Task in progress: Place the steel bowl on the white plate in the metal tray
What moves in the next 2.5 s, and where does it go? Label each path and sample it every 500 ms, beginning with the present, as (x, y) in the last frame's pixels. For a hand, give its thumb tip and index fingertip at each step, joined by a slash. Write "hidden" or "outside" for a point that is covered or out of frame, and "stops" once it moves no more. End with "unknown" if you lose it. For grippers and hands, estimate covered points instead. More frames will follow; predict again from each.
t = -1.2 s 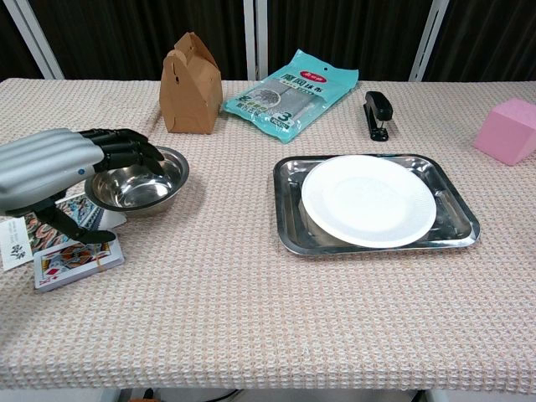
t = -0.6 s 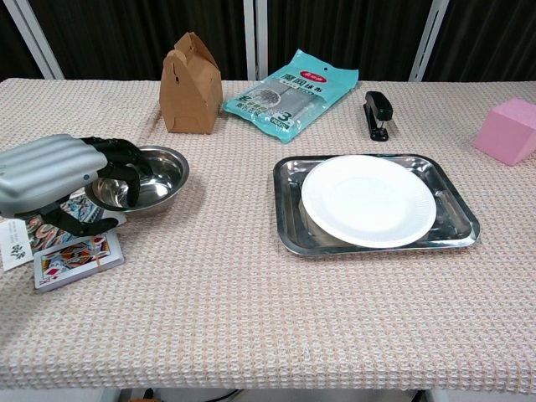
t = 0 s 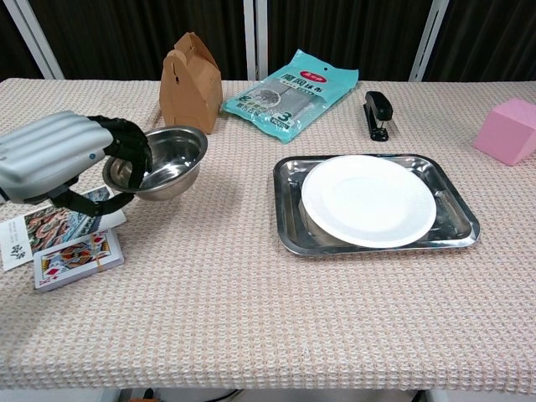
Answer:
steel bowl: (156, 162) (253, 141) (345, 155) (392, 183) stops
five-fingered robot hand: (131, 195)/(133, 187) (220, 170)/(223, 162) (306, 179)/(311, 172) (352, 203)/(357, 197) (352, 206)/(358, 200) (352, 199)/(384, 185)

